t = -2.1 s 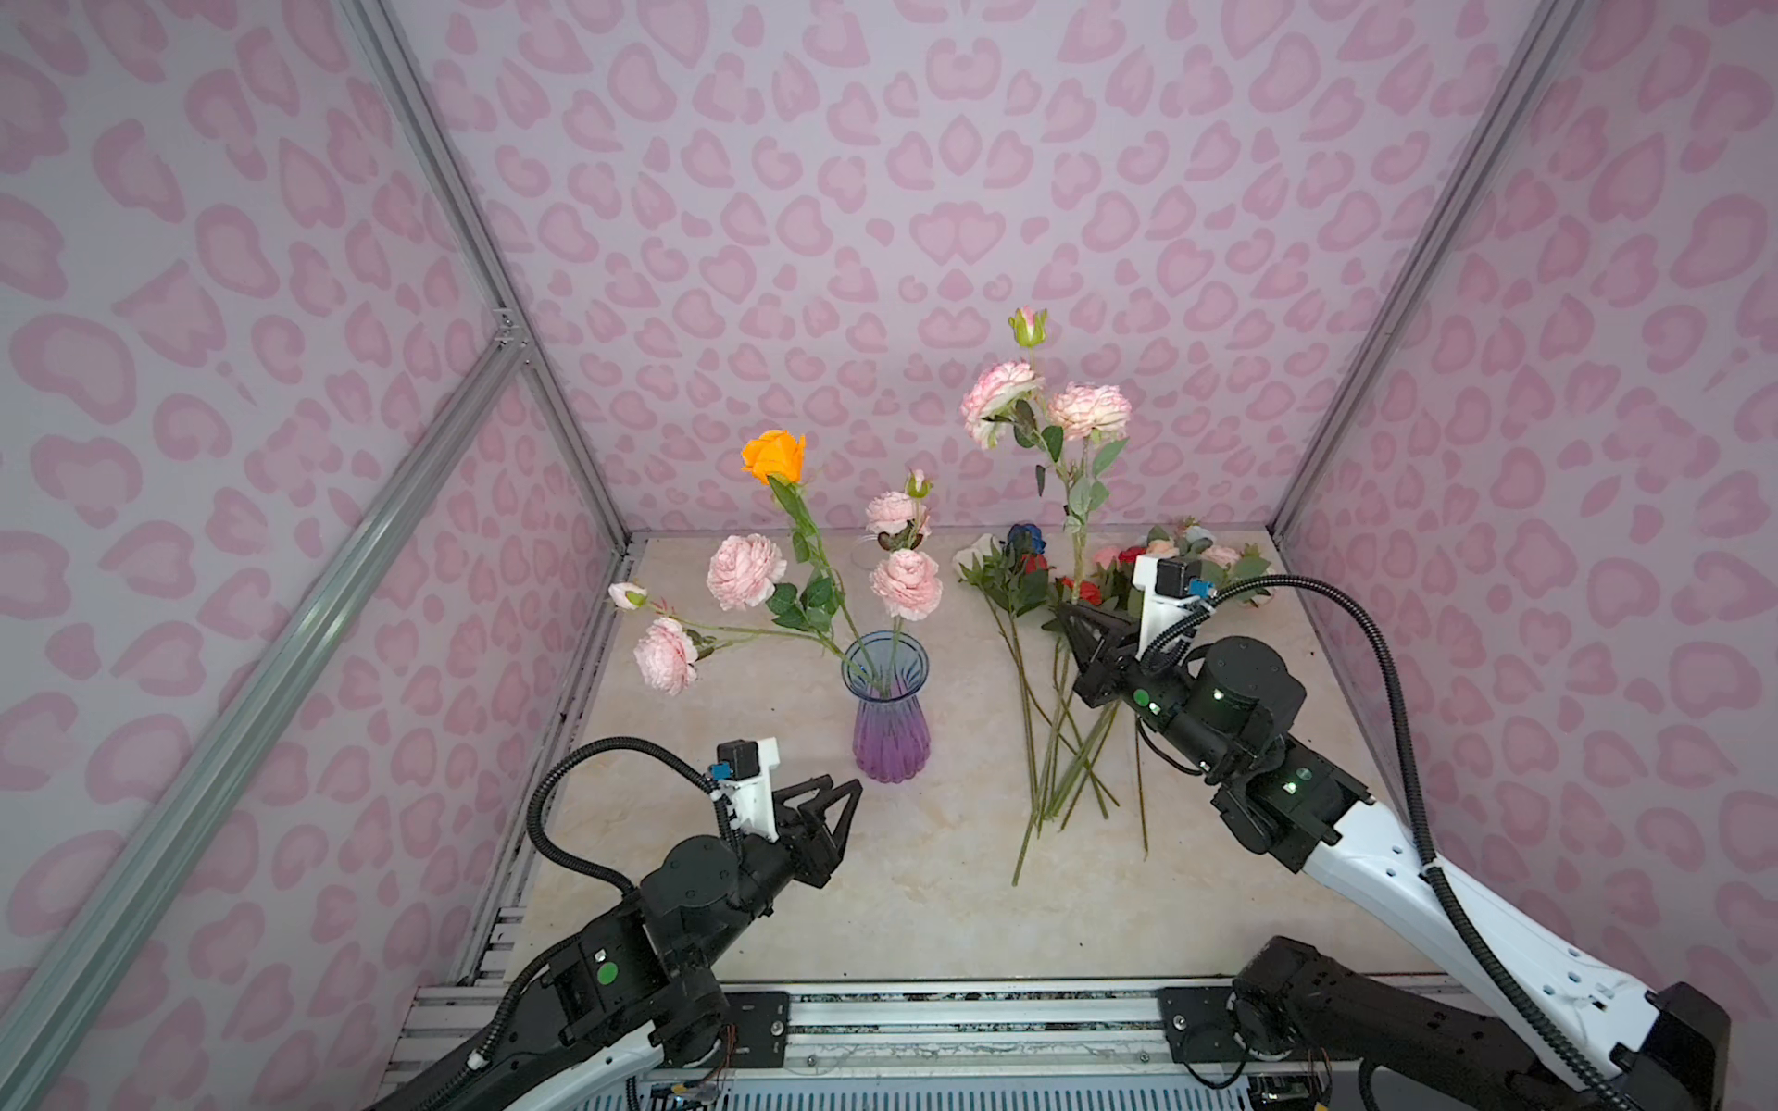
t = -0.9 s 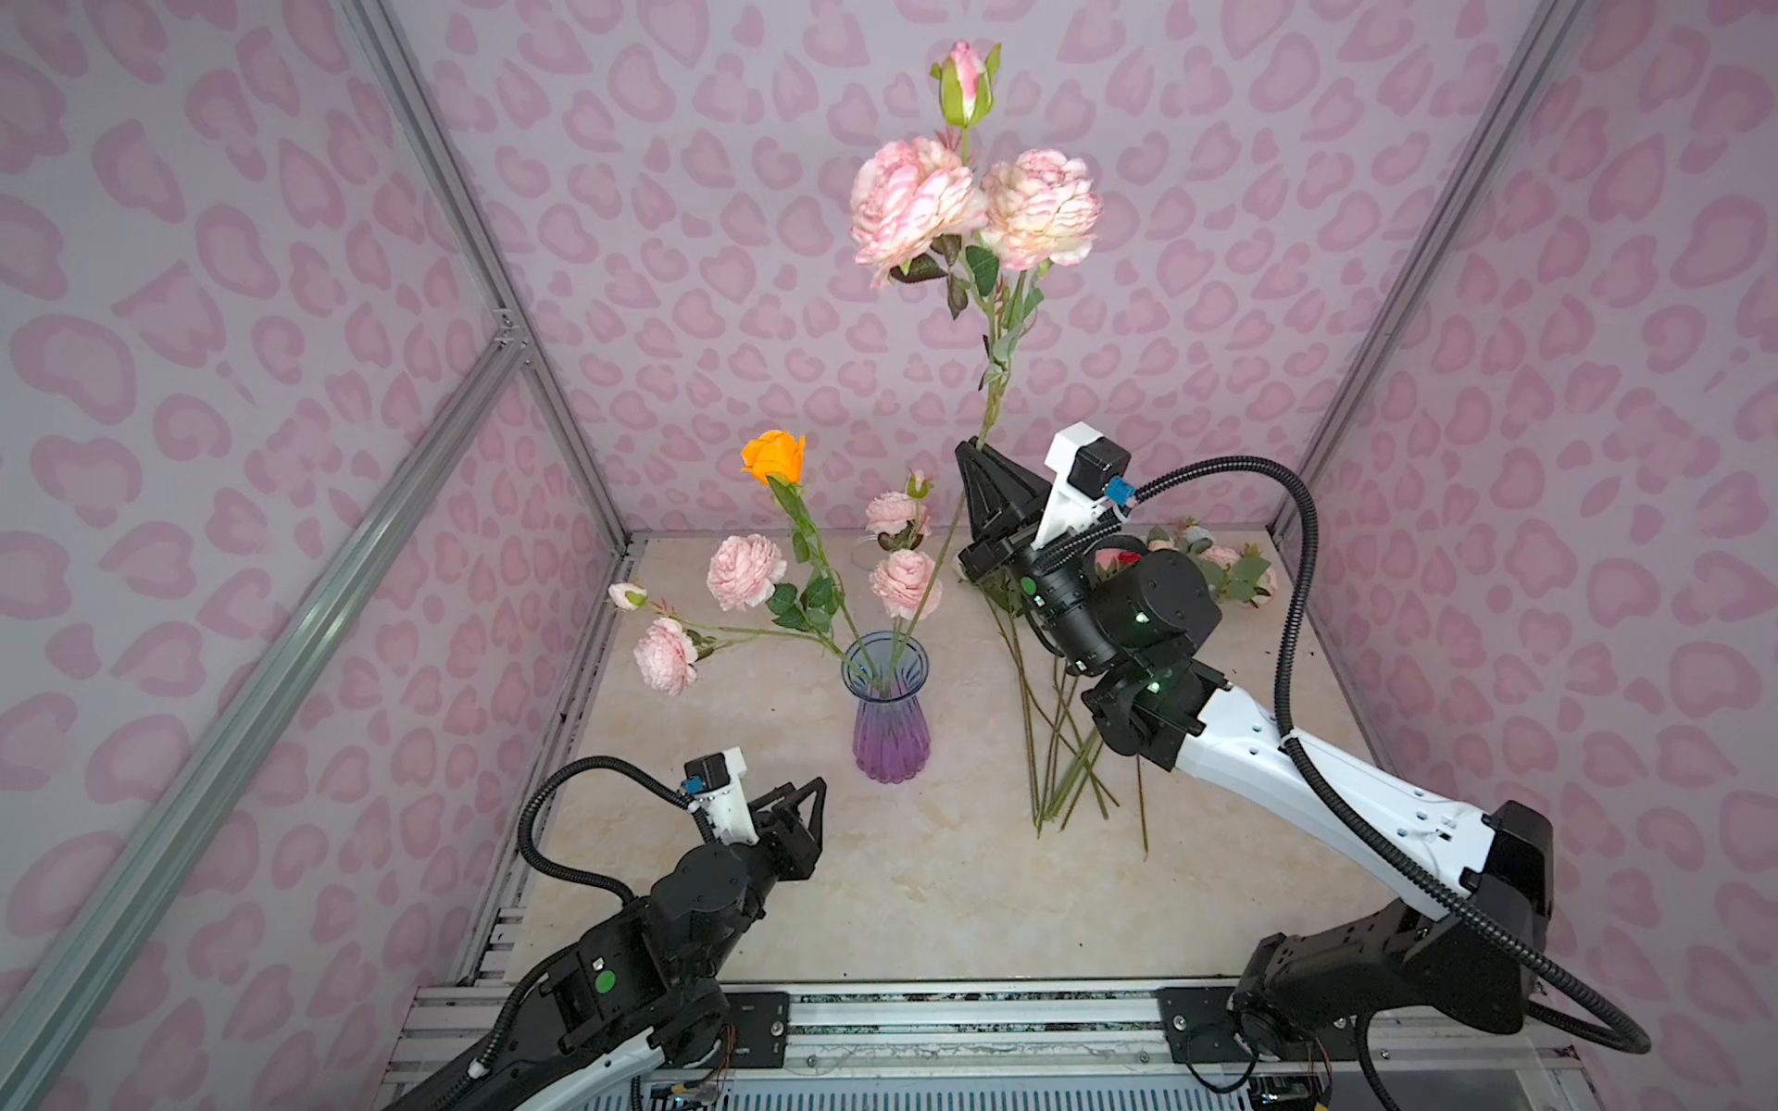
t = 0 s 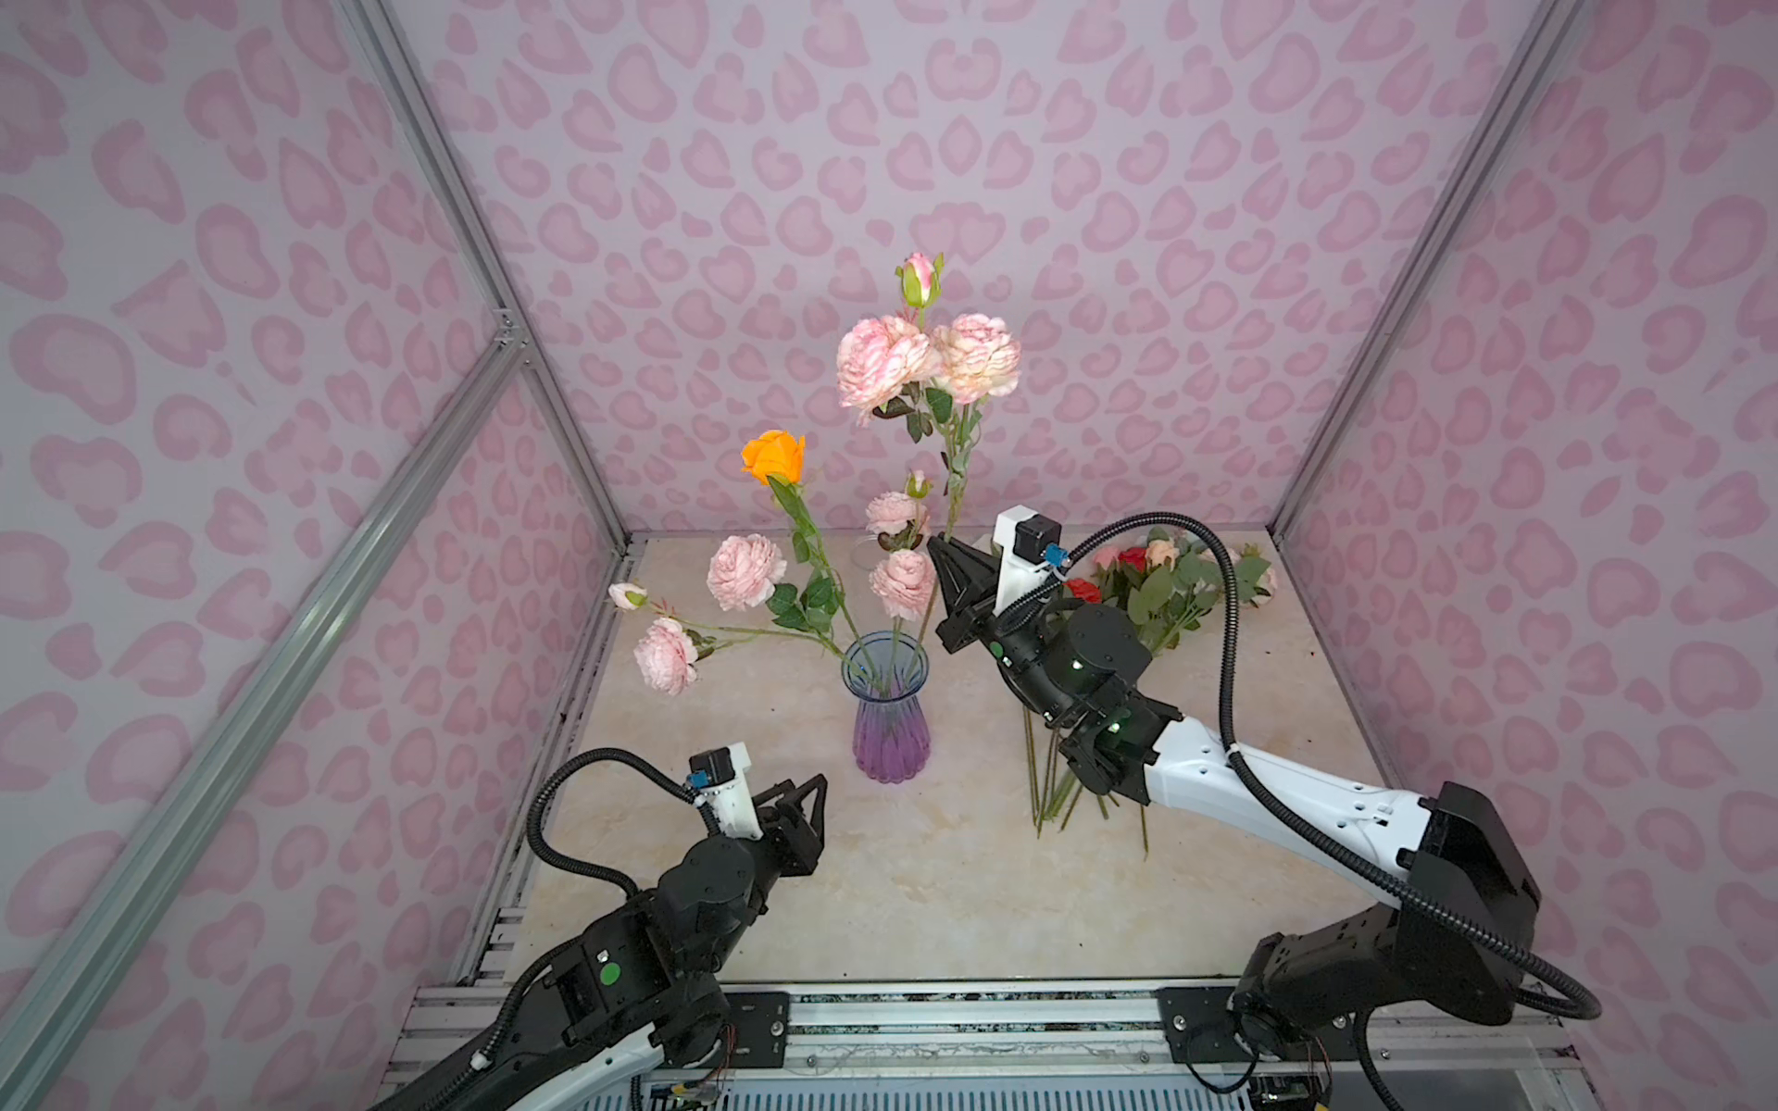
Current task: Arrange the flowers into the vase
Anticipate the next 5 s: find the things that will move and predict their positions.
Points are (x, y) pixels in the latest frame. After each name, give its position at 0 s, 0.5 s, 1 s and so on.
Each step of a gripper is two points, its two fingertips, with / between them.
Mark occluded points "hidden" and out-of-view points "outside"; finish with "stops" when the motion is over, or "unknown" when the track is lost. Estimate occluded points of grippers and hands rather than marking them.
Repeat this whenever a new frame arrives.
pink peony stem with bud: (939, 431) (933, 506) (939, 539) (968, 540) (994, 538) (1004, 519) (1011, 512) (1032, 518) (1025, 513) (1054, 533) (1061, 535)
robot's right gripper: (932, 542)/(935, 540) (916, 584)/(921, 582) (909, 603)/(925, 597) (908, 609)/(928, 601) (910, 613)/(932, 606) (905, 616)/(927, 608) (905, 617)/(926, 610) (898, 620)/(922, 609) (899, 639)/(927, 626) (906, 668)/(937, 654) (914, 680)/(944, 662)

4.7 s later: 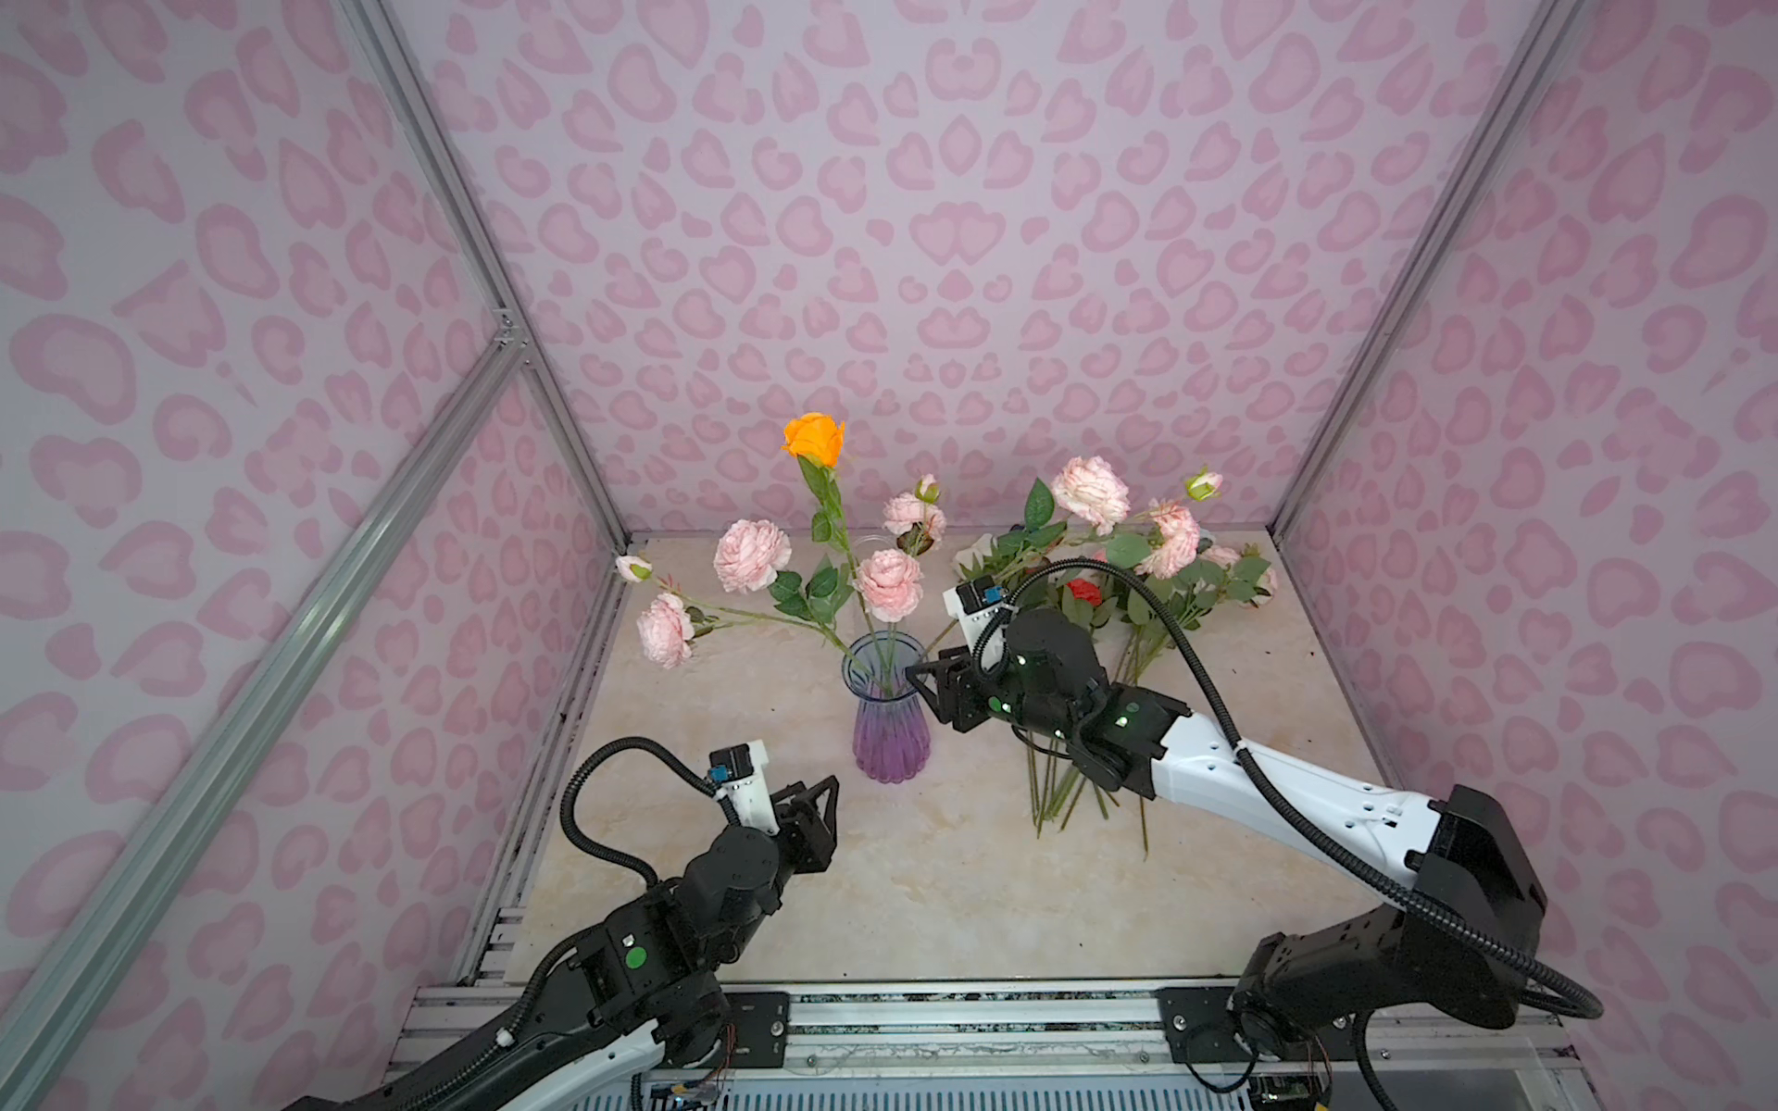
leafy pink peony stem: (1183, 622) (1183, 622) (1183, 622) (1183, 622) (1183, 622) (1183, 575) (1210, 535) (1188, 477) (1151, 414) (1103, 347) (1017, 290)
robot's left gripper: (805, 785)/(836, 780) (802, 777)/(833, 773) (802, 764)/(834, 762) (837, 772)/(867, 772) (835, 770)/(866, 771) (838, 766)/(869, 767) (834, 764)/(865, 765) (822, 754)/(853, 755) (791, 753)/(823, 750) (779, 739)/(813, 736) (775, 736)/(809, 734)
robot's right gripper: (907, 672)/(938, 657) (935, 693)/(966, 674) (1082, 725)/(1089, 723) (1173, 673)/(1182, 681) (1144, 658)/(1156, 672) (1145, 632)/(1146, 633) (1167, 609)/(1170, 610) (1188, 605)/(1190, 606) (1132, 594)/(1134, 593) (1009, 552)/(1012, 550) (928, 466)/(930, 464)

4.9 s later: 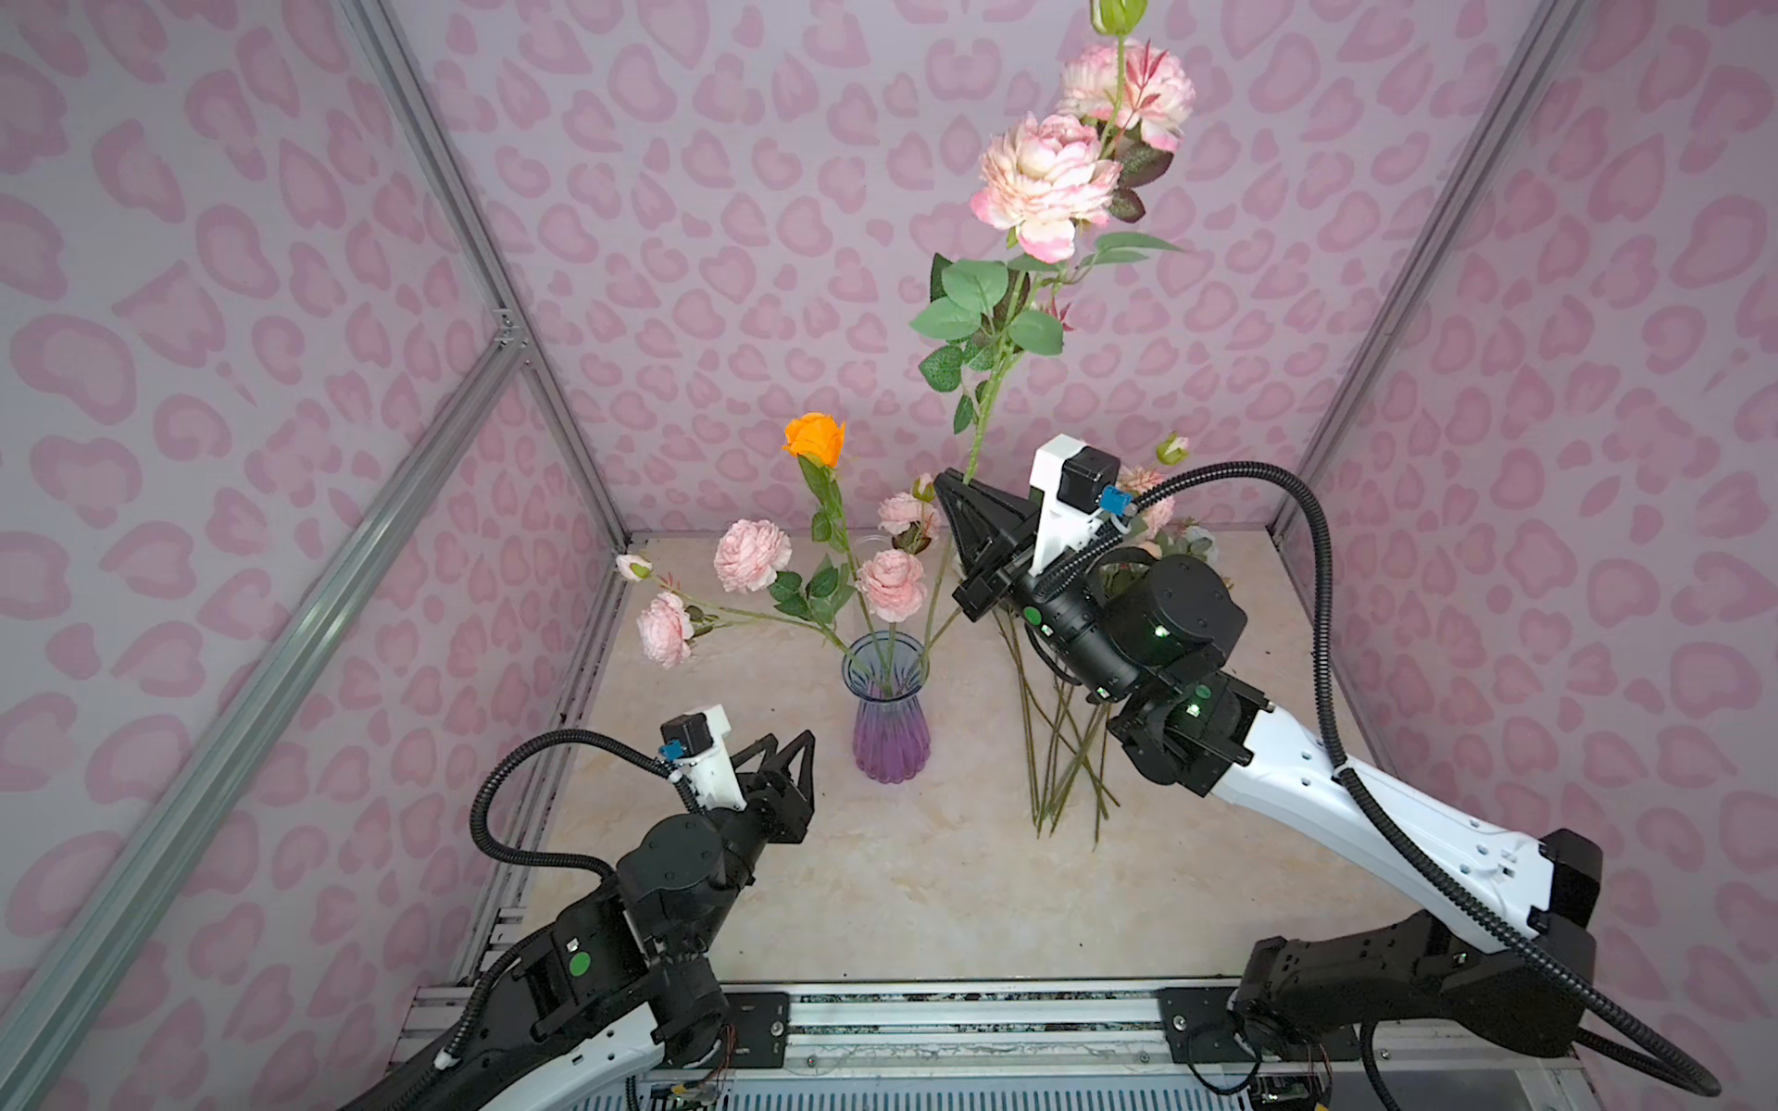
leafy pink peony stem: (1028, 278) (974, 341) (920, 404) (867, 467) (848, 482) (837, 488) (818, 493) (800, 494) stops
robot's left gripper: (777, 737)/(811, 734) (775, 737)/(810, 734) (778, 741)/(814, 739) (781, 744)/(817, 742) (784, 747)/(819, 744) (785, 750)/(820, 747) (787, 752)/(822, 749) (794, 755)/(830, 752) (801, 764)/(837, 762) (815, 771)/(850, 769) (817, 778)/(850, 775)
robot's right gripper: (941, 476)/(943, 474) (885, 491)/(888, 489) (879, 560)/(881, 558) (865, 606)/(867, 604) (861, 635)/(871, 628) (855, 659)/(878, 642) (873, 676)/(894, 660) (881, 687)/(902, 670) (973, 691)/(991, 681) (1155, 681)/(1160, 683) (1109, 662)/(1117, 667)

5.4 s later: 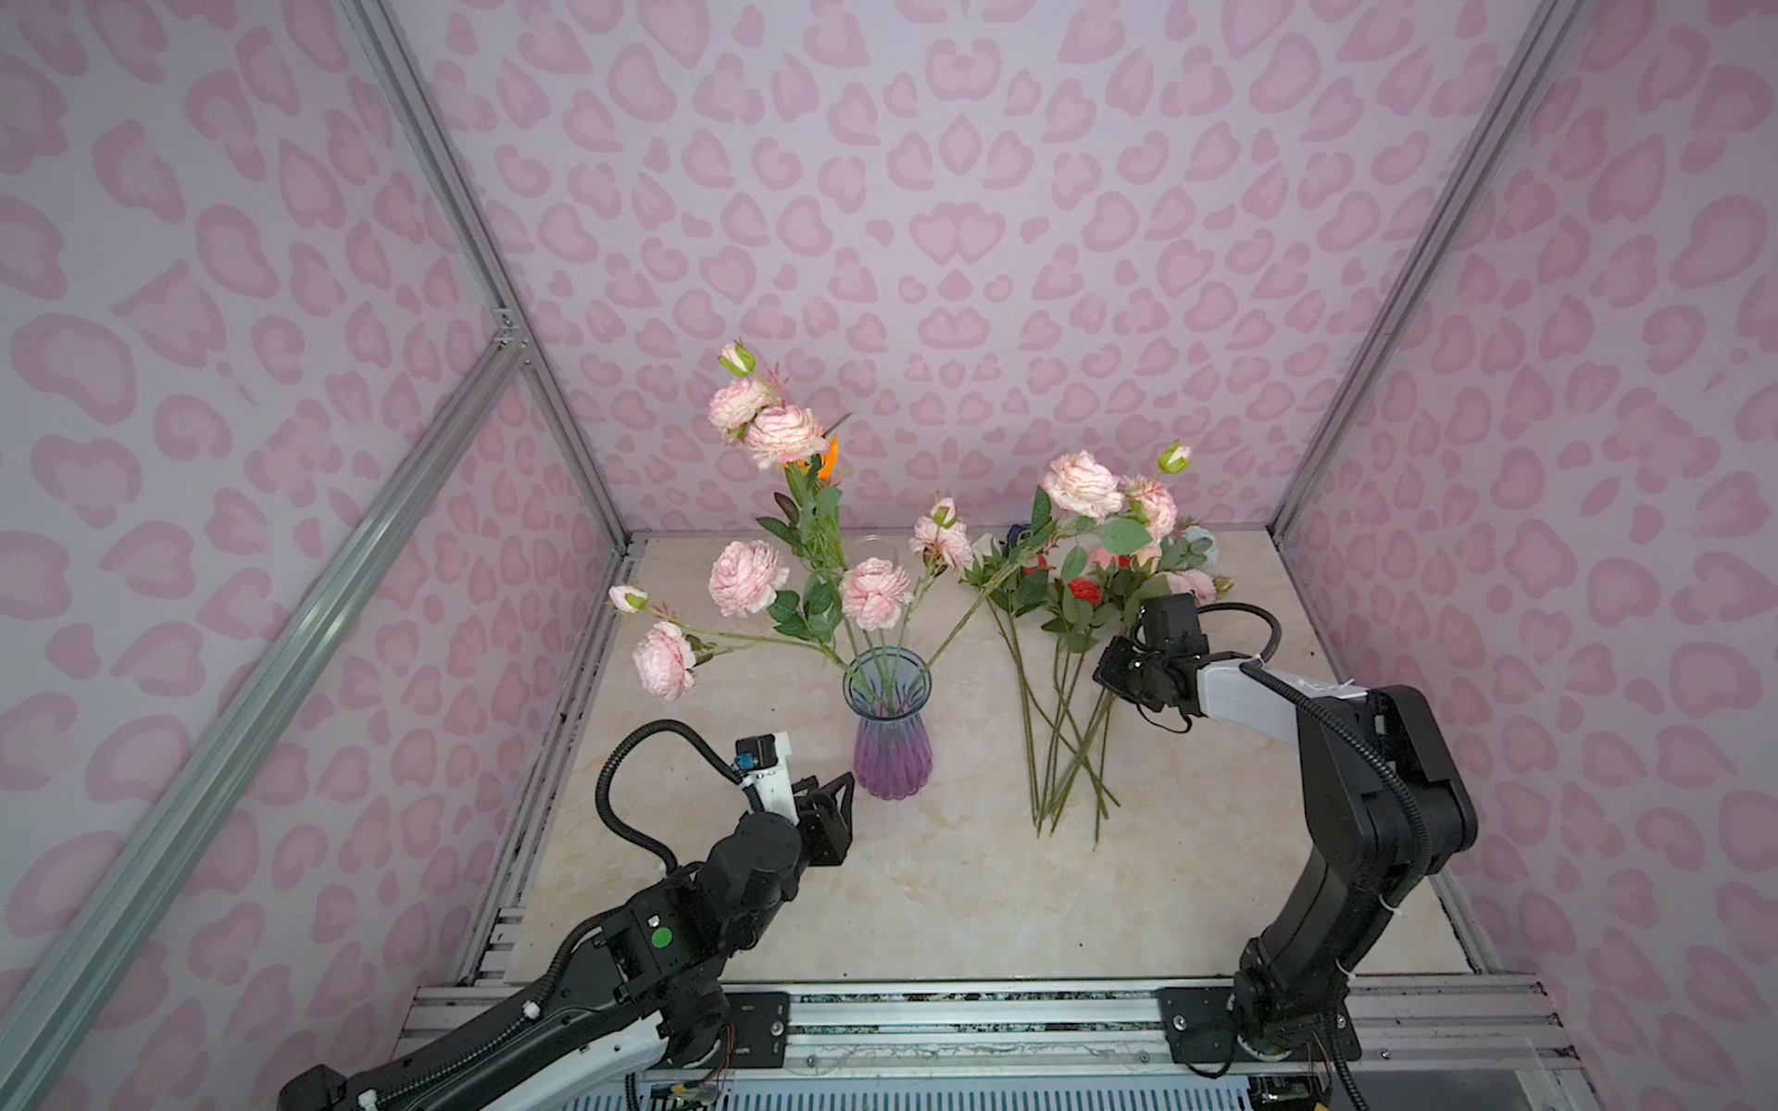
cream rose: (1125, 636) (1126, 613) (1155, 584) (1172, 554) (1084, 563) (969, 580) (955, 566) (935, 527) (903, 447) (933, 472) (933, 525)
robot's left gripper: (818, 780)/(852, 777) (816, 773)/(850, 771) (816, 762)/(849, 762) (830, 745)/(871, 758) (909, 698)/(945, 740) (968, 672)/(999, 715) (988, 662)/(996, 671) (952, 597)/(955, 600) (923, 528)/(927, 531) (936, 541)/(939, 543) (935, 582)/(939, 584)
robot's right gripper: (1102, 670)/(1105, 672) (1108, 640)/(1110, 641) (1135, 631)/(1136, 631) (1146, 634)/(1148, 634) (1089, 671)/(1090, 670) (978, 706)/(980, 704) (965, 708)/(966, 707) (999, 726)/(1021, 697) (1080, 694)/(1109, 674) stops

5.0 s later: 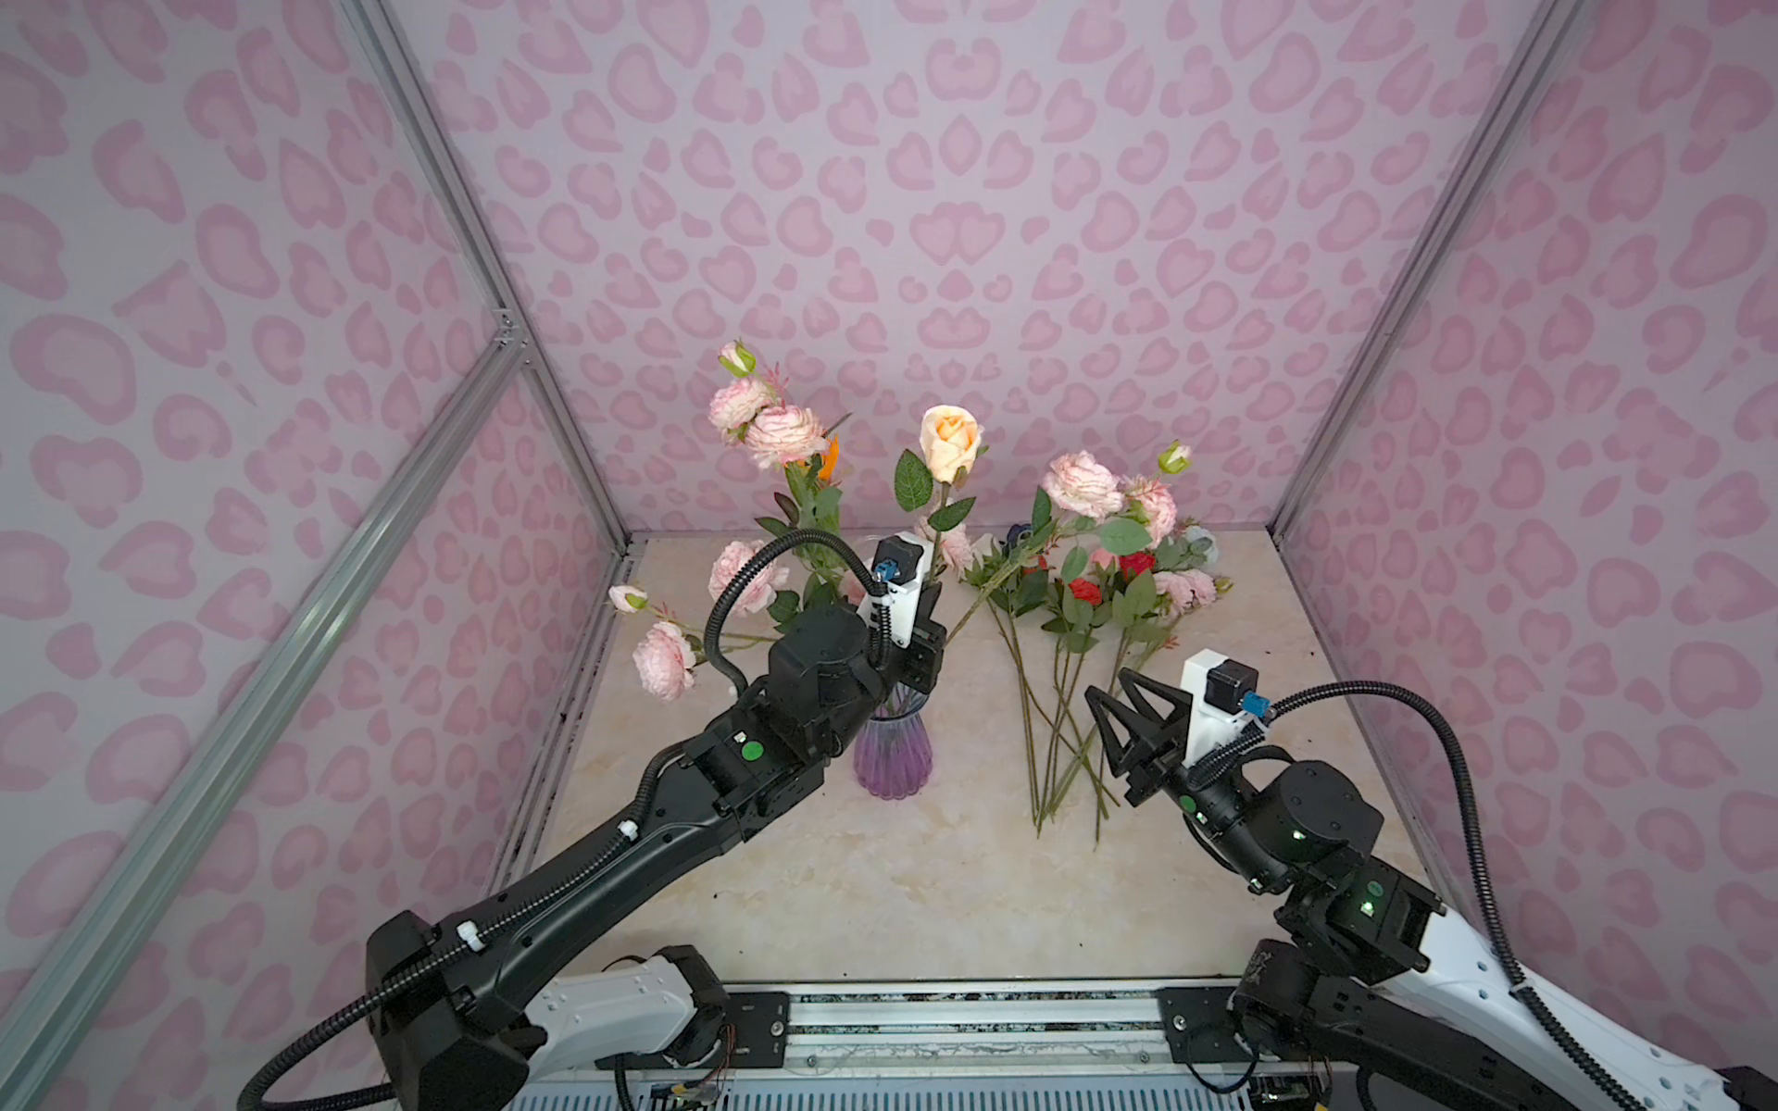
cream rose: (933, 525) (943, 567) (965, 579) stops
red rose: (1120, 650) (1120, 650) (1120, 650) (1120, 650) (1120, 650) (1120, 650) (1120, 650) (1120, 650) (1120, 650) (1133, 620) (1159, 564)
robot's left gripper: (934, 584)/(938, 585) (913, 598)/(932, 605) (883, 617)/(907, 626) (844, 672)/(881, 695) (837, 738)/(879, 764) (837, 749)/(880, 772) (840, 750)/(884, 771) stops
robot's right gripper: (1090, 689)/(1119, 673) (1091, 688)/(1121, 672) (1097, 683)/(1128, 669) (1152, 665)/(1173, 673) (1118, 683)/(1135, 691) (1107, 698)/(1115, 702) (1103, 722)/(1112, 726) (1101, 718)/(1114, 723) (1099, 753)/(1108, 756) (1104, 759)/(1106, 760) (1126, 712)/(1127, 713)

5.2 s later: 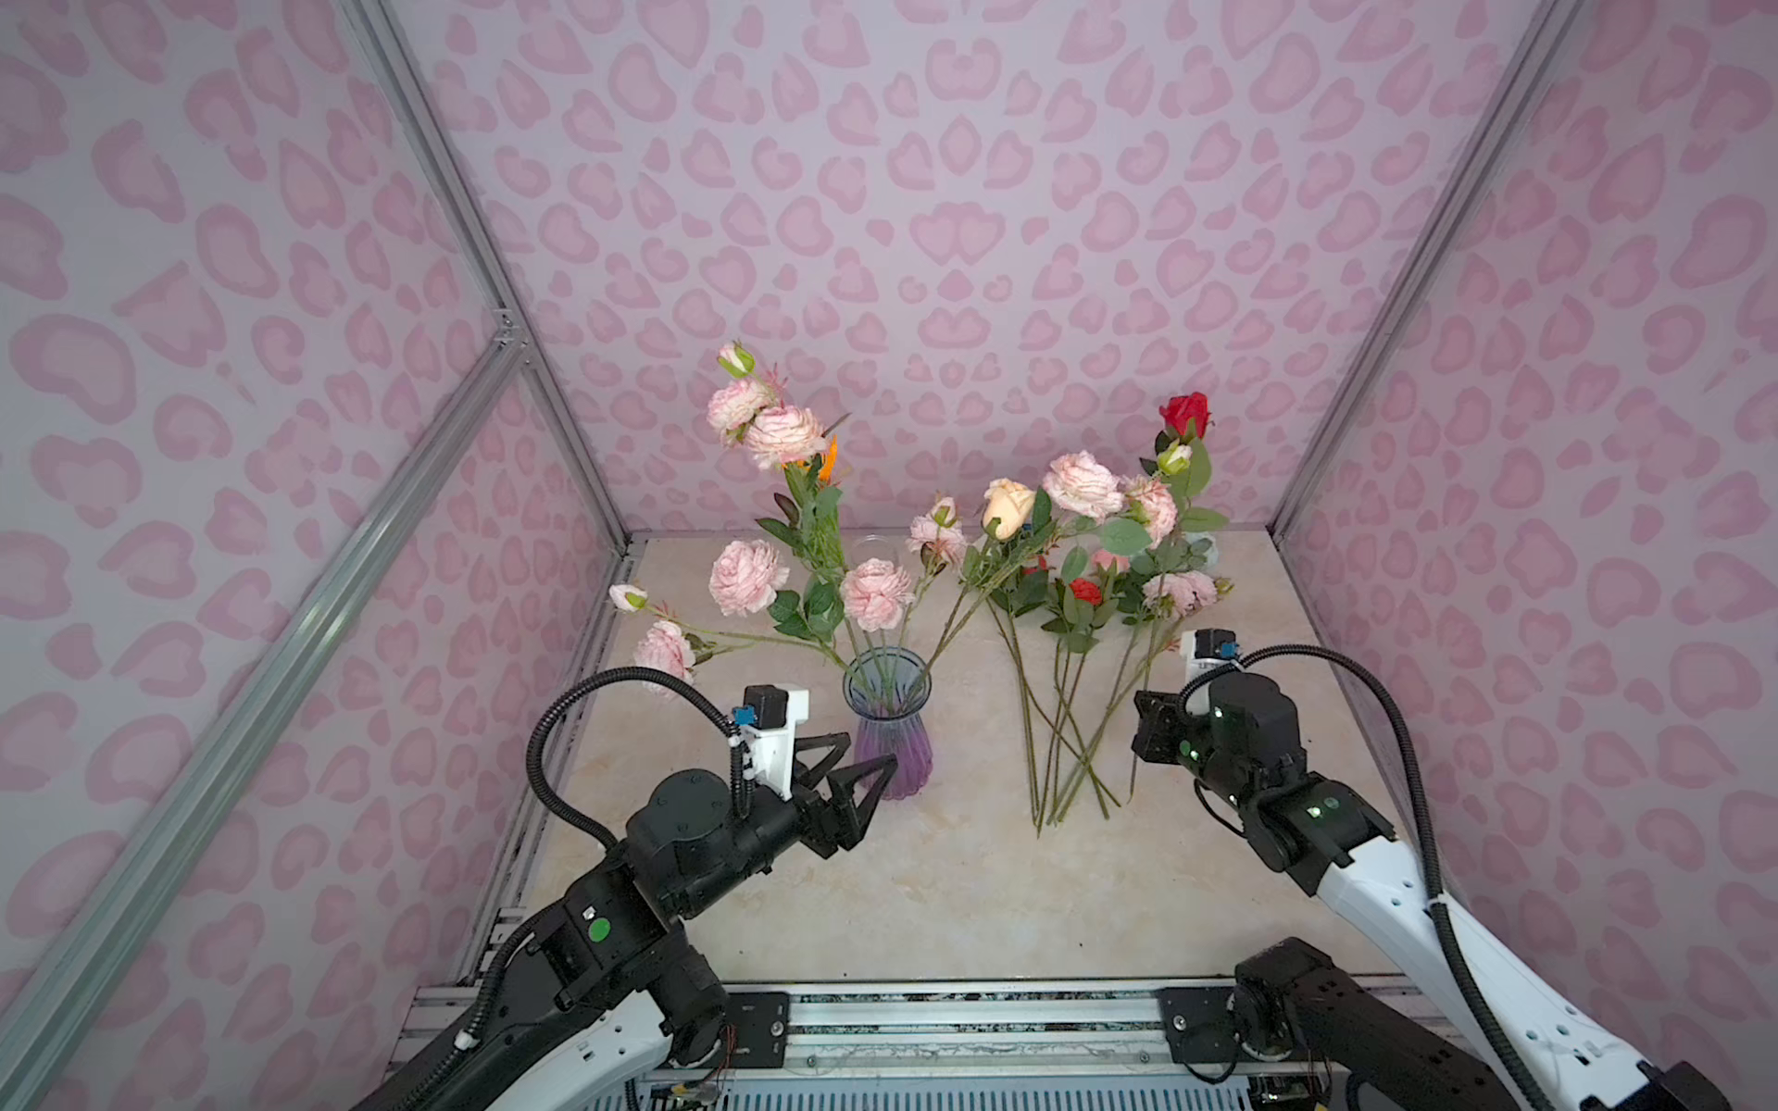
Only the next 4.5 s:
red rose: (1170, 542) (1074, 518) (971, 492) (891, 473) (898, 468) (872, 369) (953, 428) (950, 482) (939, 505) (931, 517)
robot's left gripper: (850, 738)/(894, 760) (811, 695)/(858, 710) (868, 637)/(913, 667) (919, 619)/(947, 642) (933, 620)/(936, 623) (904, 538)/(907, 540) (933, 555)/(937, 556) (930, 594)/(933, 595) (921, 621)/(924, 623) (908, 626)/(921, 632)
robot's right gripper: (1138, 696)/(1139, 696) (1149, 657)/(1150, 657) (999, 697)/(1000, 696) (945, 715)/(946, 714) (934, 726)/(945, 713) (1012, 710)/(1042, 689) (1047, 708)/(1077, 692) stops

